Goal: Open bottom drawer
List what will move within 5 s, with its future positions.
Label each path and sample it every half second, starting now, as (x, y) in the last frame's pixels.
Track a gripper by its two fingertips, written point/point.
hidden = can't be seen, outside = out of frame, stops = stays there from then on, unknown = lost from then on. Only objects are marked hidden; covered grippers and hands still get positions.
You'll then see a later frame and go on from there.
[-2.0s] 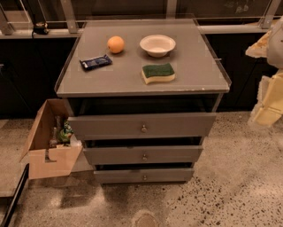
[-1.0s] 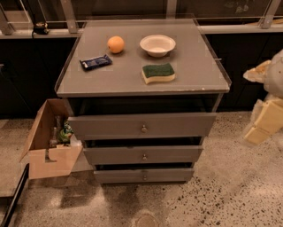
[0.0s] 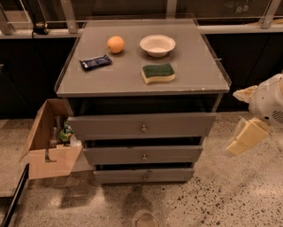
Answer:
robot gripper with yellow fingers: (233, 94)/(226, 153) (231, 105)/(221, 163) (224, 115)/(214, 169) (216, 124)/(210, 168) (211, 132)/(208, 160) (207, 141)/(205, 151) (204, 147)/(204, 151) (199, 152)/(199, 156) (192, 159)/(192, 162) (191, 159)/(191, 163) (189, 161)/(190, 164)

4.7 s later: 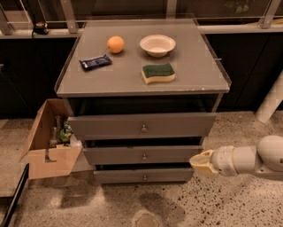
robot gripper with yellow fingers: (191, 160)/(191, 163) (189, 162)/(189, 165) (187, 165)/(187, 168) (184, 168)/(184, 171) (182, 171)/(182, 173) (178, 174)/(179, 177) (175, 177)/(176, 180) (174, 177)/(175, 180) (172, 175)/(173, 178) (170, 174)/(170, 176) (170, 174)/(170, 176)

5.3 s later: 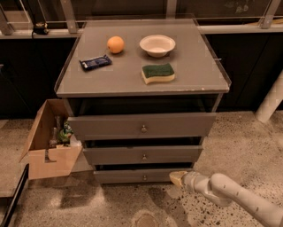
robot gripper with yellow fingers: (170, 174)/(170, 176) (170, 172)/(170, 175) (169, 169)/(170, 172) (164, 167)/(164, 169) (162, 167)/(162, 169) (161, 167)/(161, 169) (160, 168)/(160, 170) (162, 169)/(162, 171) (165, 170)/(165, 172) stops

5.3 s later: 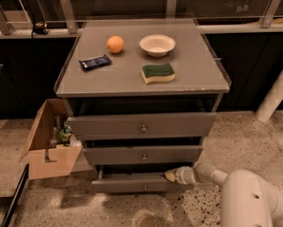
gray drawer with metal knob: (144, 176) (144, 177) (144, 178) (144, 179) (144, 180) (144, 180) (144, 182) (144, 184) (144, 187) (145, 189) (145, 192)
robot gripper with yellow fingers: (165, 173)/(165, 175) (164, 173)/(164, 175) (164, 174)/(165, 177) (165, 176)/(166, 178) (167, 178)/(168, 180) (163, 177)/(164, 180) (163, 179)/(164, 182) (164, 183)/(165, 185) (166, 187)/(166, 189) (168, 192)/(168, 194) (171, 199)/(172, 201)

